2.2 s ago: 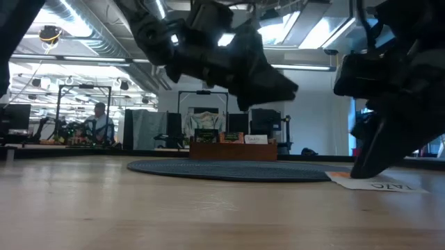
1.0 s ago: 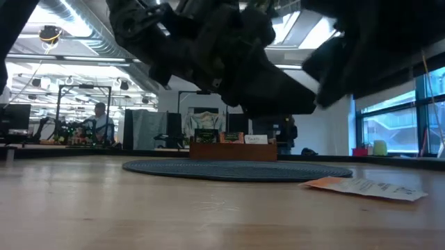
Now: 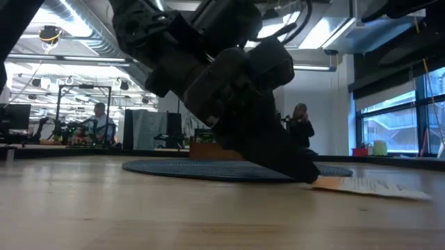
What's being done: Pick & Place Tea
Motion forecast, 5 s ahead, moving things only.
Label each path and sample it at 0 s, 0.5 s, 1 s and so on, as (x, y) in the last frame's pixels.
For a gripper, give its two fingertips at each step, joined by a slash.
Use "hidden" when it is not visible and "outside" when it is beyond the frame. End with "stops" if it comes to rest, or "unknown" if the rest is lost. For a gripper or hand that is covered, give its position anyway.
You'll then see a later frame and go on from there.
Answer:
white and orange Tazo tea packet: (369, 187) (371, 187) (372, 187) (375, 186) (386, 185) (392, 184) (394, 181) (395, 176) (393, 170) (391, 170) (379, 164)
robot's left gripper: (310, 176)/(311, 172) (307, 181)/(312, 175) (315, 173)/(325, 163) (327, 156)/(335, 149) (333, 183)/(340, 180) (334, 195)/(342, 191) (333, 196)/(342, 192) (332, 197)/(341, 193) stops
robot's right gripper: (364, 19)/(382, 60) (385, 80)/(416, 109) outside (418, 189)/outside (416, 189)/outside (407, 189)/outside (391, 183)/(430, 205) (390, 170)/(403, 179) (389, 160)/(402, 169) (373, 147)/(410, 175) (333, 101)/(383, 151)

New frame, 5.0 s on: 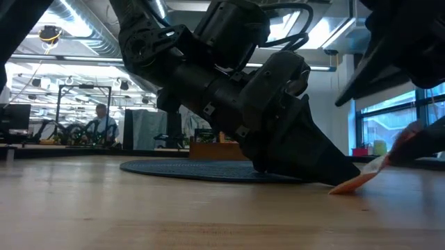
white and orange Tazo tea packet: (379, 164) (385, 164) (391, 163) (393, 160) (393, 115) (327, 79) (267, 62) (260, 85) (263, 121) (258, 130) (261, 141)
robot's left gripper: (333, 200)/(341, 196) (332, 200)/(341, 196) (332, 200)/(341, 196) (332, 201)/(341, 197) (331, 148)/(336, 136) outside (231, 12)/(229, 1) (223, 42)/(225, 35) (217, 53)/(220, 47) stops
robot's right gripper: (333, 101)/(383, 151) (356, 120)/(407, 166) (364, 129)/(415, 171) (385, 148)/(400, 160) (423, 141)/(425, 142) (329, 62)/(329, 62) (266, 64)/(266, 64) (263, 80)/(263, 80) (268, 120)/(268, 120) (264, 128)/(264, 128) (266, 140)/(266, 140)

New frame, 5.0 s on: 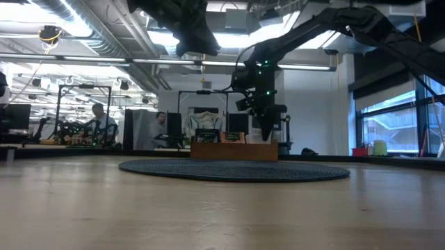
robot's left gripper: (217, 54)/(220, 48) (217, 53)/(220, 48) (217, 54)/(219, 48) (207, 53)/(209, 48) (159, 38)/(160, 30) (130, 53)/(129, 44) (119, 76)/(121, 69) (122, 86)/(124, 79) stops
robot's right gripper: (266, 140)/(266, 140) (267, 145)/(266, 145) (272, 142)/(269, 142) (258, 88)/(257, 94) (280, 60)/(281, 66) (309, 33)/(309, 43) (315, 32)/(314, 42) (320, 22)/(319, 33) (330, 30)/(329, 39) (342, 48)/(339, 56) (342, 76)/(341, 81)

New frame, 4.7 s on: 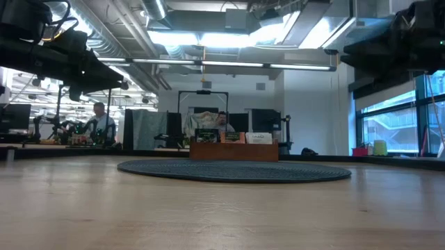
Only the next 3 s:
robot's right gripper: (342, 52)/(339, 60) (343, 81)/(341, 86) (343, 81)/(341, 86) (344, 77)/(341, 82) (349, 60)/(345, 65) stops

